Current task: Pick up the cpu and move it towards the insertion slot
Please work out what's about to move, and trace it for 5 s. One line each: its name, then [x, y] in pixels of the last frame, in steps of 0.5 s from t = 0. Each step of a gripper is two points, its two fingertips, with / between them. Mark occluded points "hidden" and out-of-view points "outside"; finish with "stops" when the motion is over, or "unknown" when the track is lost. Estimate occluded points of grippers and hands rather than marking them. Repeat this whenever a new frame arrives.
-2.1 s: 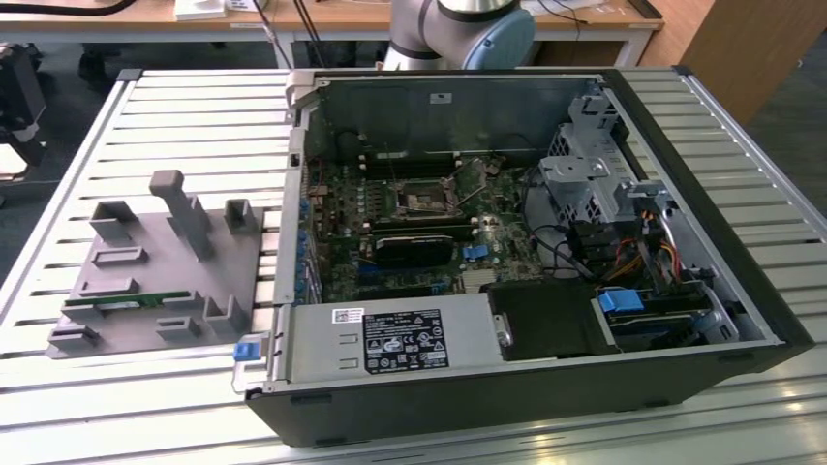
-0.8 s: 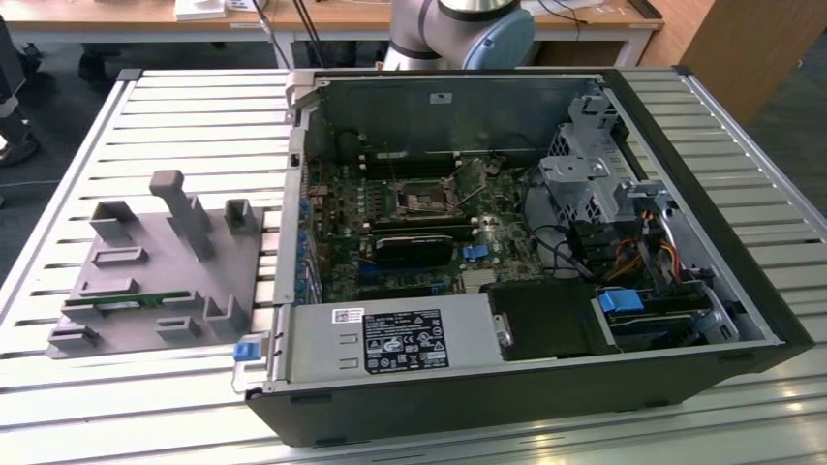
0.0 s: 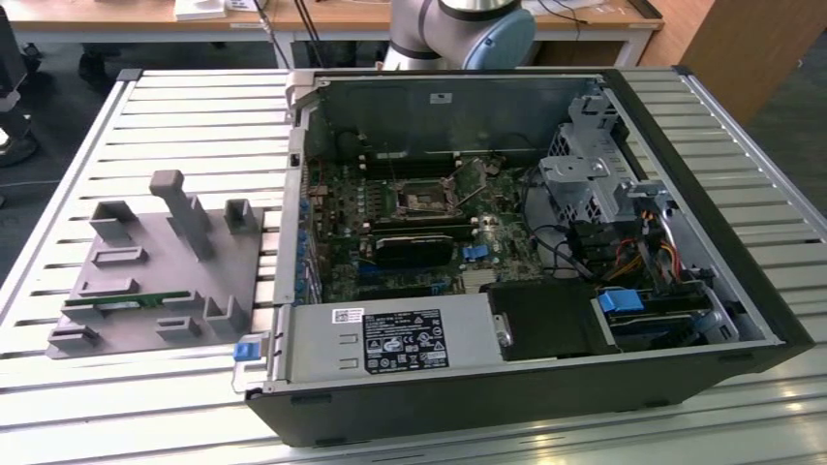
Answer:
square silver CPU: [0, 137] [0, 136] [1, 135] [2, 134] [7, 134] [11, 134] [14, 134] [16, 134] stops
gripper: [13, 131]/outside [18, 131]/outside [22, 131]/outside [28, 130]/outside [34, 130]/outside [39, 130]/outside [42, 130]/outside [45, 130]/outside stops

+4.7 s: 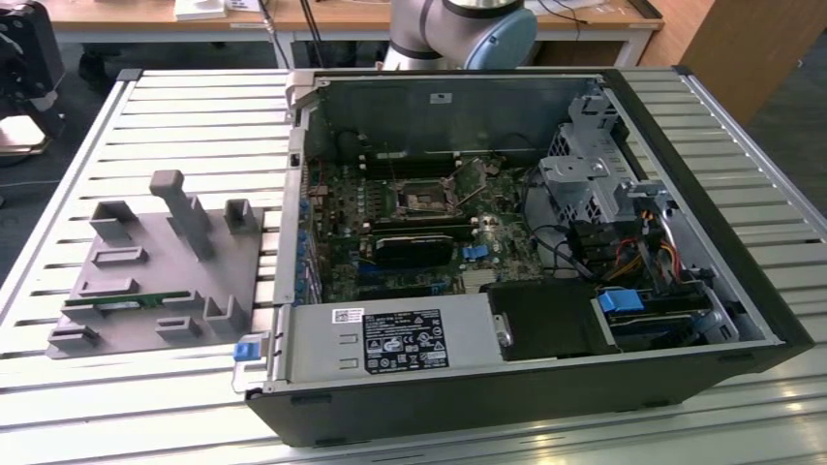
square silver CPU: [21, 134] [23, 134] [25, 134] [27, 134] [31, 134] [34, 134] [38, 133] [41, 133] [50, 133] [59, 132] [68, 132]
gripper: [49, 130]/outside [51, 130]/outside [52, 130]/outside [55, 130]/outside [60, 129]/[2, 134] [62, 129]/[5, 134] [68, 129]/[11, 134] [73, 129]/[16, 134] [83, 129]/[26, 133] [92, 129]/[36, 133] [101, 128]/[45, 133]

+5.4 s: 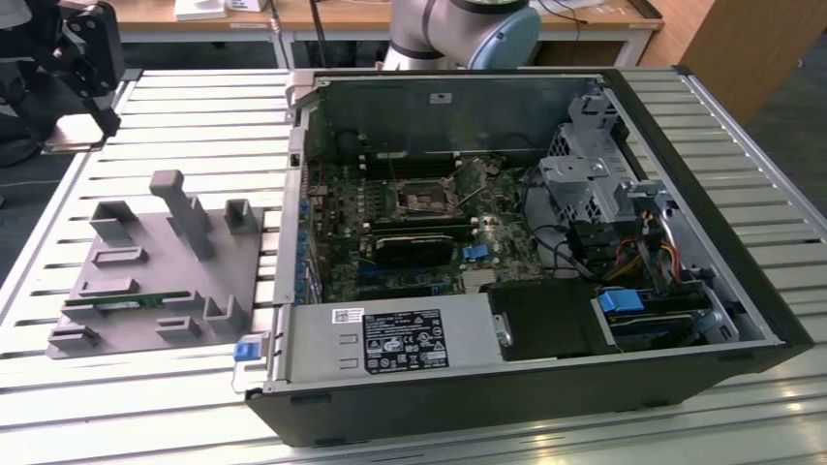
square silver CPU: [75, 132] [81, 132] [88, 132] [94, 132] [99, 132] [103, 132] [107, 132] [111, 132] [115, 131] [119, 131] [124, 130]
gripper: [106, 128]/[51, 133] [114, 128]/[58, 133] [120, 128]/[64, 132] [125, 128]/[70, 132] [130, 127]/[74, 132] [133, 127]/[78, 132] [137, 127]/[82, 132] [140, 127]/[85, 132] [144, 127]/[89, 132] [148, 127]/[93, 131] [153, 127]/[98, 131]

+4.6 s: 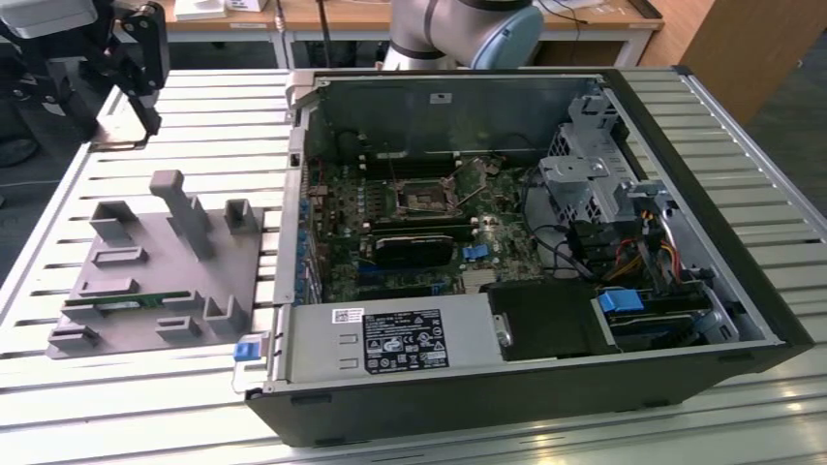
square silver CPU: [120, 130] [125, 130] [129, 130] [134, 130] [139, 130] [145, 130] [151, 130] [154, 130] [159, 130] [164, 130] [170, 130]
gripper: [149, 127]/[94, 131] [154, 127]/[99, 131] [158, 127]/[104, 131] [163, 126]/[108, 131] [169, 126]/[115, 131] [175, 126]/[120, 131] [180, 126]/[126, 130] [184, 126]/[131, 130] [189, 126]/[135, 130] [194, 126]/[141, 130] [200, 125]/[147, 130]

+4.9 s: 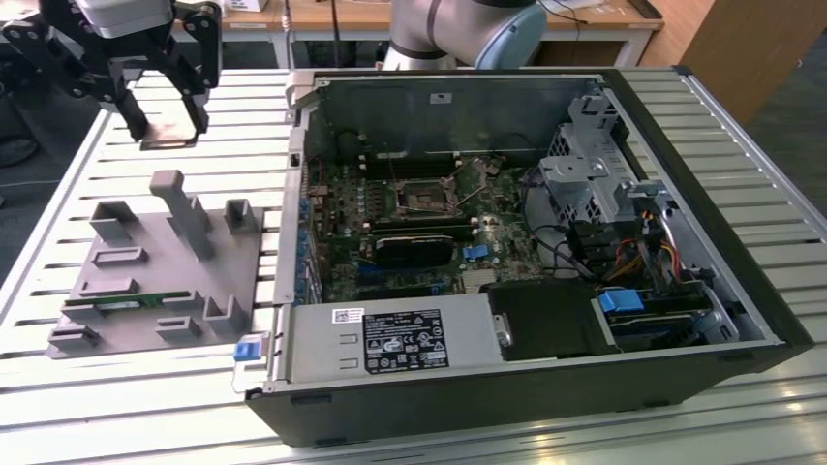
square silver CPU: [169, 130] [175, 130] [182, 129] [190, 129] [200, 129] [209, 128] [216, 128] [222, 128] [231, 127] [238, 127] [244, 127]
gripper: [199, 126]/[145, 130] [205, 125]/[151, 130] [211, 125]/[158, 130] [220, 125]/[168, 129] [229, 125]/[176, 129] [237, 125]/[185, 129] [244, 124]/[192, 129] [251, 124]/[199, 128] [257, 124]/[206, 128] [264, 124]/[213, 128] [272, 124]/[220, 128]

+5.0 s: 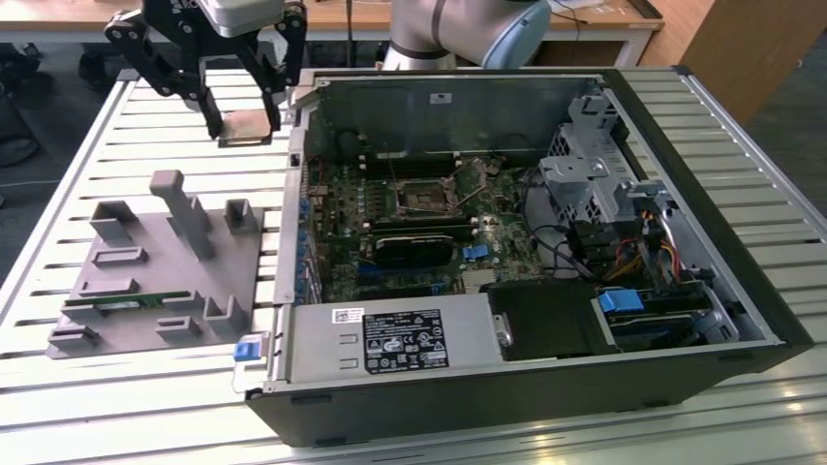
square silver CPU: [244, 127] [251, 127] [258, 127] [265, 127] [272, 126] [280, 126] [287, 126] [295, 125] [302, 125] [309, 125] [315, 124]
gripper: [272, 124]/[220, 128] [279, 123]/[227, 128] [285, 123]/[235, 128] [292, 123]/[242, 127] [300, 123]/[249, 127] [307, 123]/[257, 127] [315, 123]/[265, 127] [322, 122]/[272, 127] [328, 122]/[278, 126] [334, 122]/[284, 126] [339, 122]/[290, 126]

